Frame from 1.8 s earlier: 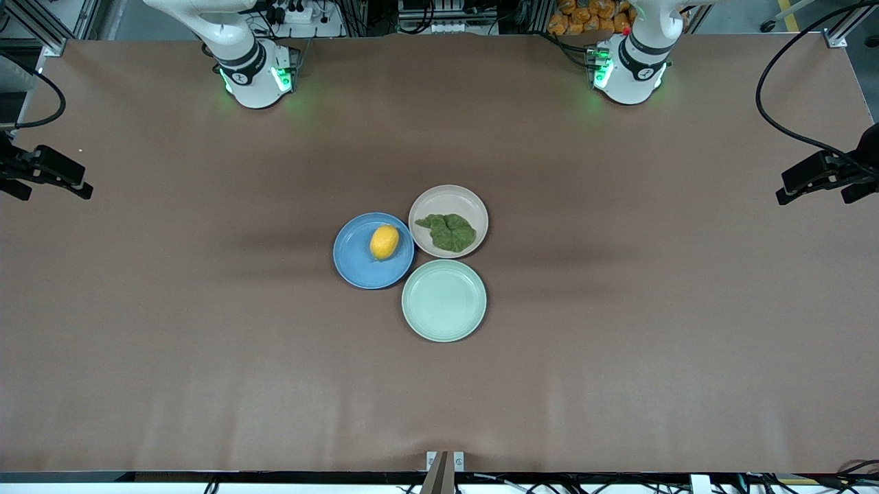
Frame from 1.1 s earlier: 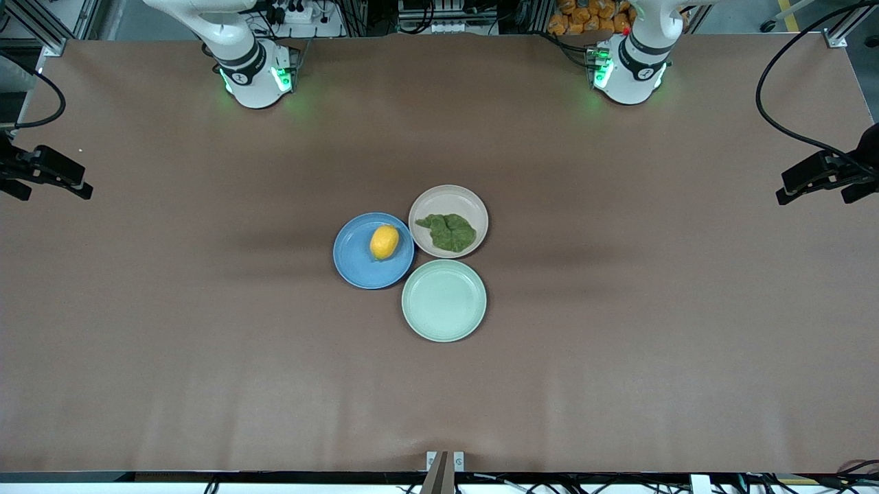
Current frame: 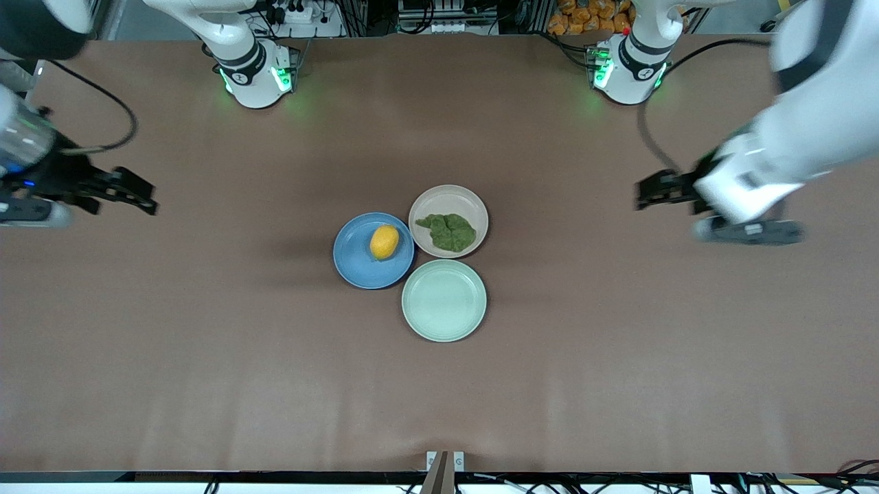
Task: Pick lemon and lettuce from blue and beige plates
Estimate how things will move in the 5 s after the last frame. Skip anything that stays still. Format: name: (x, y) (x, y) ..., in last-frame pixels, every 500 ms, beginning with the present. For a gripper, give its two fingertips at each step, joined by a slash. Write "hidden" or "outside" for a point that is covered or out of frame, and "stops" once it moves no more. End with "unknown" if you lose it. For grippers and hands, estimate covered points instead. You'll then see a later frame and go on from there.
yellow lemon: (385, 243) (385, 243) (385, 243) (385, 243) (385, 243) (376, 246) (355, 255) (334, 263) (260, 272) (238, 281) (230, 289)
green lettuce leaf: (448, 232) (448, 232) (448, 232) (448, 232) (448, 232) hidden hidden (442, 226) (450, 224) (523, 239) (614, 258)
robot's left gripper: (641, 205)/(692, 209) (511, 214)/(556, 218) (468, 238)/(507, 239) (441, 237)/(478, 237) (430, 232)/(466, 231) (425, 229)/(459, 226) (428, 230)/(459, 227) (437, 231)/(449, 230) (445, 231)/(449, 231) (504, 238)/(505, 237) (615, 264)/(616, 264)
robot's right gripper: (99, 209)/(152, 209) (213, 221)/(259, 225) (302, 233)/(339, 246) (337, 245)/(370, 260) (354, 246)/(385, 262) (369, 241)/(394, 254) (370, 244)/(390, 253) (319, 264)/(344, 271) (240, 281)/(266, 285) (219, 292)/(246, 293) (220, 301)/(245, 300)

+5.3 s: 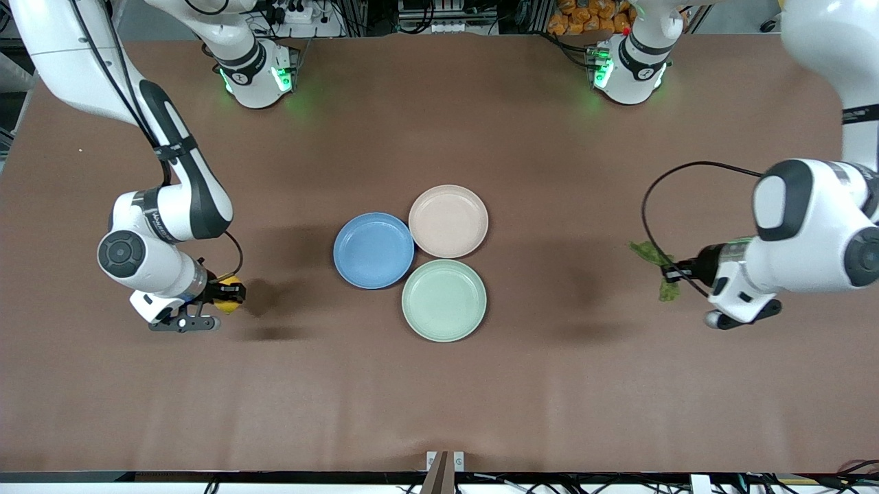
green lettuce leaf: (661, 268) (663, 271) (643, 276) (631, 280) stops
robot's left gripper: (664, 271)/(664, 271) (669, 273)/(669, 273) (651, 275)/(652, 274) (640, 280)/(656, 275) (663, 292)/(701, 284) (700, 287)/(744, 278) (744, 265)/(794, 255) (781, 229)/(835, 217) (794, 205)/(850, 193) stops
robot's right gripper: (214, 300)/(239, 299) (207, 304)/(231, 304) (197, 309)/(223, 309) (150, 303)/(193, 305) (123, 290)/(168, 295) (76, 249)/(128, 254) (47, 238)/(103, 241) (32, 224)/(89, 228) (24, 214)/(82, 217) (39, 214)/(95, 216) (41, 214)/(97, 216)

